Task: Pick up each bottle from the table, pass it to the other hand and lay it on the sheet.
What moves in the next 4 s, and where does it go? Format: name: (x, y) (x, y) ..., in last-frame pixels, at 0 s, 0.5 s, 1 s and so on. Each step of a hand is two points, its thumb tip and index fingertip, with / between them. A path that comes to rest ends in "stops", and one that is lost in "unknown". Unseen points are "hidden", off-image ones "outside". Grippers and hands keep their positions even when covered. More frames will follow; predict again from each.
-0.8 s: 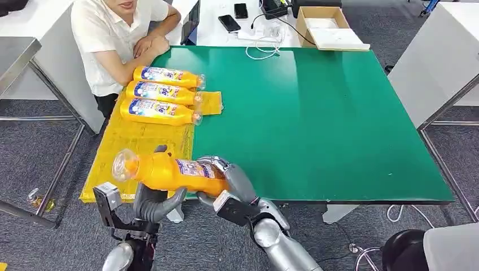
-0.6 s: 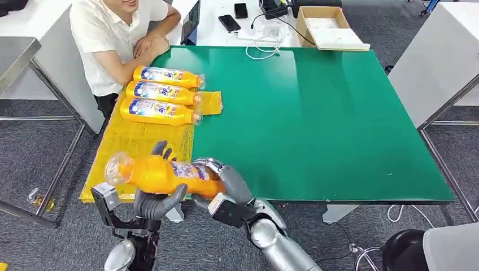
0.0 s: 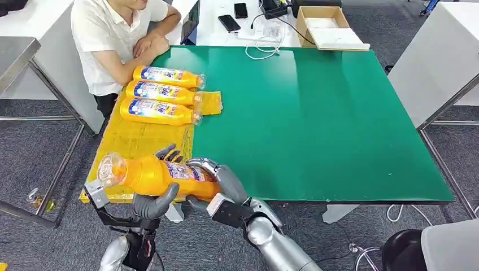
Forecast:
orange bottle: (161, 178) (160, 181) (149, 172) (120, 163) (128, 161) (148, 160) stops
left robot hand: (176, 185)/(174, 145) (176, 189)/(166, 157) (174, 180)/(160, 153) (141, 178)/(134, 145) (146, 175)/(142, 143) (171, 169)/(166, 141) (179, 167)/(162, 131) (170, 162)/(135, 126) (149, 158)/(98, 127)
right robot hand: (189, 198)/(186, 162) (184, 209)/(187, 157) (195, 228)/(200, 155) (234, 237)/(239, 159) (245, 234)/(246, 158) (242, 222)/(243, 155) (248, 218)/(252, 156) (262, 214)/(275, 154) (275, 213)/(300, 148)
seated person's left hand (as seen in image): (154, 38)/(168, 42) (154, 39)/(168, 43) (155, 38)/(169, 42) (155, 39)/(169, 43) (156, 39)/(169, 42) (158, 40)/(171, 44) (157, 39)/(171, 43) (160, 33)/(174, 35) (165, 24)/(178, 22)
bystander's hand: outside outside outside (452, 105)/(436, 118) (431, 107)/(420, 119) (427, 112)/(418, 125) outside outside outside

